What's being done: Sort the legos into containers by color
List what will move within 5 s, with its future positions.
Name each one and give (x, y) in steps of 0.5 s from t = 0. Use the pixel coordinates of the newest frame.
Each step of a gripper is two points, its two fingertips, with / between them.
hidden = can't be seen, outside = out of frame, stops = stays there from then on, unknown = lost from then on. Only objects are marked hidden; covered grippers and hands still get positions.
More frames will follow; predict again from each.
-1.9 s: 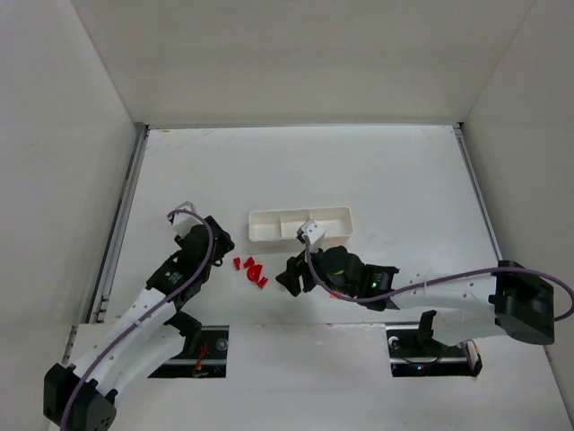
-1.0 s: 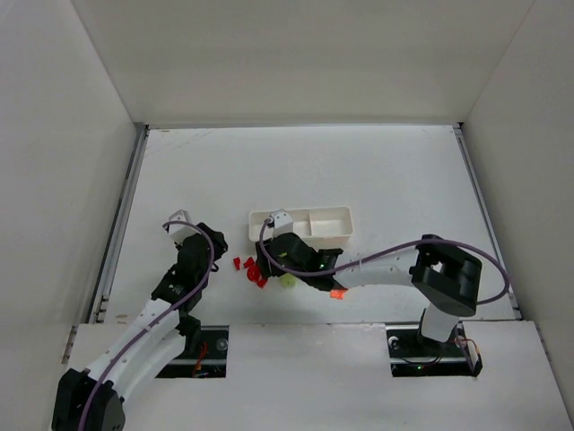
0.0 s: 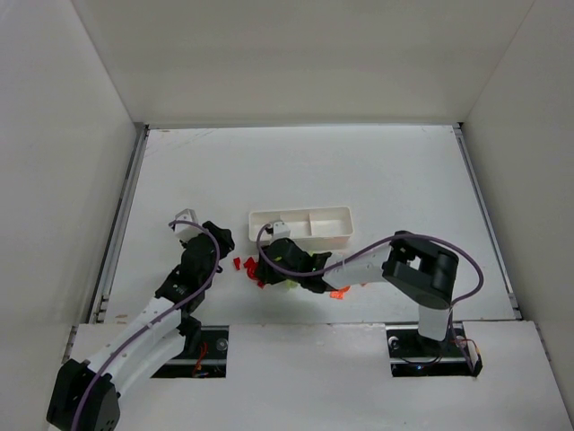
red arch lego: (254, 273) (252, 271) (250, 270) (250, 269) (261, 262) (325, 216) (325, 223) (324, 227) (324, 227) (324, 227) hidden
lime rounded lego: (290, 281) (290, 281) (290, 281) (290, 281) (290, 280) (290, 280) (290, 280) (290, 280) (290, 280) (289, 277) (287, 264)
small lime lego brick: hidden hidden (294, 273) hidden (294, 273) (294, 273) (294, 273) (294, 273) hidden hidden (291, 254)
robot's left gripper: (215, 236)/(227, 230) (214, 236)/(226, 230) (215, 236)/(226, 230) (216, 236)/(228, 230) (215, 236)/(227, 230) (217, 236)/(230, 230) (219, 237)/(232, 230) (223, 240)/(235, 235) (230, 245)/(243, 242) (245, 256)/(260, 254) (265, 259)/(280, 254)
robot's right gripper: (256, 272)/(261, 271) (262, 265)/(264, 264) (250, 265)/(261, 261) (250, 266)/(256, 264) (261, 261)/(264, 259) (327, 211)/(331, 212) (329, 213)/(342, 213) (294, 281)/(306, 274) (282, 281)/(302, 273) (285, 281)/(297, 277) (281, 269)/(293, 264)

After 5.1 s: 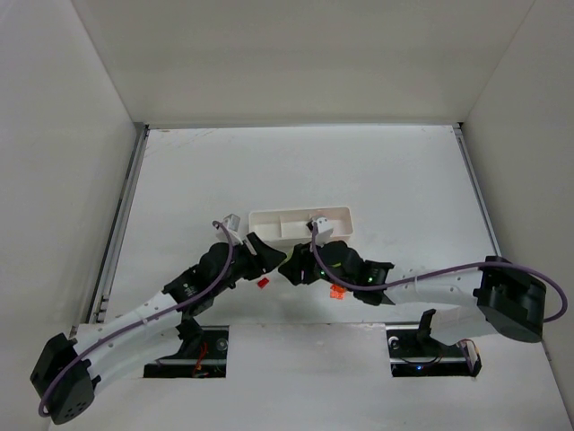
lime rounded lego: (287, 260) (286, 257) (285, 255) (284, 252) (279, 254) (280, 256) (281, 256) (280, 255) (282, 257) (277, 252) (266, 239)
small lime lego brick: (291, 254) (291, 252) (290, 250) (289, 247) (284, 245) (285, 246) (285, 245) (285, 245) (290, 249) (296, 243) (287, 234)
robot's left gripper: (270, 259)/(284, 254) (276, 257)/(284, 252) (277, 256)/(283, 252) (276, 253)/(281, 249) (273, 245)/(277, 241) (276, 247)/(279, 244) (276, 249)/(278, 246) (275, 248)/(277, 244) (278, 250)/(280, 246) (277, 248)/(278, 244) (262, 237)/(264, 232)
robot's right gripper: (279, 268)/(290, 263) (277, 267)/(287, 262) (277, 266)/(287, 262) (273, 262)/(287, 256) (286, 254)/(296, 248) (282, 251)/(286, 246) (281, 247)/(284, 245) (291, 244)/(294, 242) (284, 244)/(286, 244) (290, 240)/(291, 240) (288, 226)/(292, 226)

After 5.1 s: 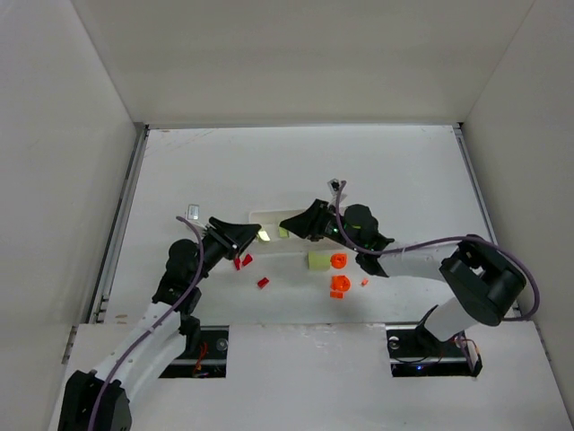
lime rounded lego: (263, 235) (250, 221) (259, 227) (264, 224) hidden hidden hidden hidden (265, 223) stops
small lime lego brick: (283, 232) (271, 229) (268, 232) (267, 233) (267, 233) (267, 233) (267, 233) hidden hidden (267, 233) (267, 233)
lime sloped lego: (314, 260) (314, 260) (314, 260) (314, 260) (314, 260) (314, 260) (309, 263) (301, 269) (300, 270) (294, 272) (294, 270)
robot's left gripper: (256, 230)/(258, 225) (240, 216)/(243, 212) (247, 223)/(253, 218) (255, 221)/(264, 218) (254, 214)/(264, 212) (254, 215)/(266, 213) (258, 217)/(272, 215) (270, 247)/(284, 247) (266, 254)/(279, 253) (258, 250)/(271, 248) (259, 254)/(273, 252)
robot's right gripper: (281, 223)/(286, 224) (270, 221)/(277, 222) (267, 217)/(279, 218) (304, 221)/(309, 221) (316, 249)/(327, 248) (315, 260)/(331, 257) (311, 257)/(322, 255) (300, 259)/(314, 255) (301, 267)/(317, 264) (291, 282)/(310, 274) (292, 282)/(307, 272)

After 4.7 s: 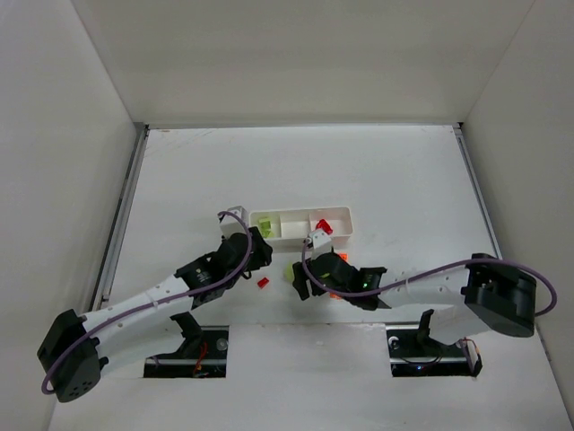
lime sloped lego: (291, 273) (295, 268) (285, 263) (283, 258) (282, 255) (272, 249) (256, 236) (246, 230) (260, 237) (270, 243) (273, 244)
lime sloped lego: hidden hidden (290, 264) (289, 262) (288, 259) (278, 253) (261, 241) (252, 235) (266, 242) (275, 247) (278, 248)
robot's left gripper: (257, 250)/(270, 248) (260, 255)/(275, 252) (267, 256)/(281, 251) (275, 261)/(287, 256) (277, 256)/(284, 253) (265, 249)/(272, 245) (247, 237)/(253, 233) (242, 234)/(248, 229) (254, 239)/(260, 233) (270, 244)/(274, 239) (271, 245)/(275, 240)
robot's right gripper: (293, 283)/(313, 272) (295, 279)/(304, 273) (286, 272)/(295, 265) (283, 271)/(291, 264) (281, 268)/(289, 261) (287, 260)/(294, 254) (268, 235)/(278, 230) (257, 230)/(273, 223) (266, 255)/(285, 239) (263, 260)/(277, 243) (269, 255)/(276, 247)

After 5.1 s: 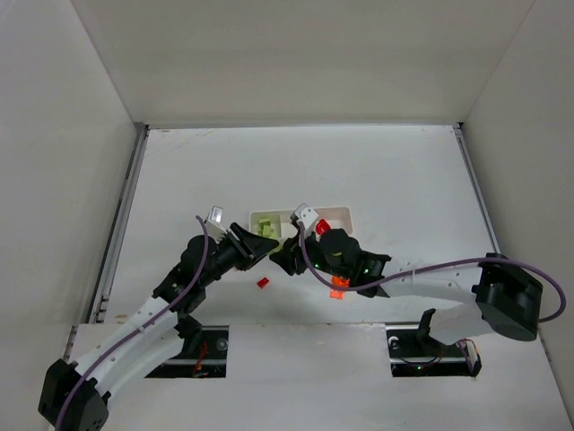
lime sloped lego: (274, 244) (273, 244) (272, 243) (264, 232) (250, 220) (246, 217) (243, 217) (250, 222) (274, 215) hidden hidden
lime sloped lego: (279, 249) (279, 248) (278, 248) (280, 249) (284, 246) hidden (256, 231) (256, 229) hidden (256, 229) hidden
robot's left gripper: (271, 246)/(276, 241) (270, 245)/(275, 240) (269, 244)/(274, 239) (264, 239)/(269, 235) (247, 226)/(253, 222) (242, 224)/(248, 220) (240, 224)/(247, 219) (244, 229)/(251, 224) (270, 218)/(280, 216) (258, 215)/(269, 214) (260, 217)/(271, 217)
robot's right gripper: (270, 255)/(277, 248) (270, 256)/(277, 248) (270, 256)/(277, 248) (271, 256)/(277, 249) (278, 253)/(285, 246) (261, 231)/(269, 226) (255, 229)/(266, 221) (263, 227)/(278, 218) (303, 221)/(319, 217) stops

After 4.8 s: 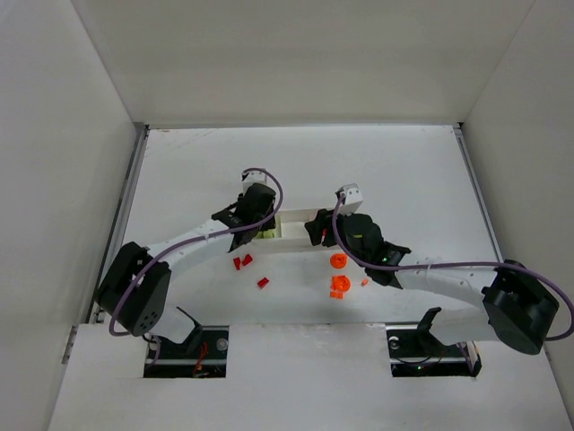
small red lego brick: (263, 282) (263, 282) (263, 282) (263, 282) (263, 282) hidden hidden hidden (278, 251) hidden hidden
robot's left gripper: (260, 218)/(270, 217) (261, 217)/(272, 217) (261, 215)/(273, 215) (258, 213)/(272, 212) (233, 217)/(243, 214) (220, 248)/(227, 245) (222, 250)/(230, 247) (222, 251)/(230, 247) (222, 249)/(230, 245) (248, 255)/(256, 253) (306, 278)/(316, 280)
robot's right gripper: (306, 223)/(322, 219) (306, 222)/(322, 218) (305, 222)/(321, 218) (305, 222)/(321, 218) (298, 241)/(302, 239) (259, 299)/(276, 283) (255, 294)/(269, 285) (256, 279)/(266, 273) (268, 278)/(272, 276) (320, 215)/(324, 215) (319, 219)/(333, 217)

